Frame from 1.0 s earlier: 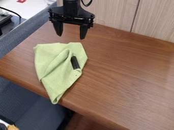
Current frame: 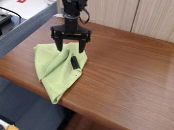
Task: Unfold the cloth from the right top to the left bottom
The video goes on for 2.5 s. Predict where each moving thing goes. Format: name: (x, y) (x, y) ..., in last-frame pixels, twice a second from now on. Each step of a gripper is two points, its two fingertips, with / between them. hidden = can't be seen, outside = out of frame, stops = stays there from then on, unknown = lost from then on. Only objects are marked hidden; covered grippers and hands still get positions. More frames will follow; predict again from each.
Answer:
light green cloth: (60, 67) (60, 67) (60, 67) (59, 66) (56, 67) (51, 69)
black robot gripper: (60, 51)/(80, 53) (64, 56)/(76, 58) (65, 57)/(72, 59) (64, 51)/(69, 52) (46, 51)/(51, 51) (19, 64)/(24, 63)

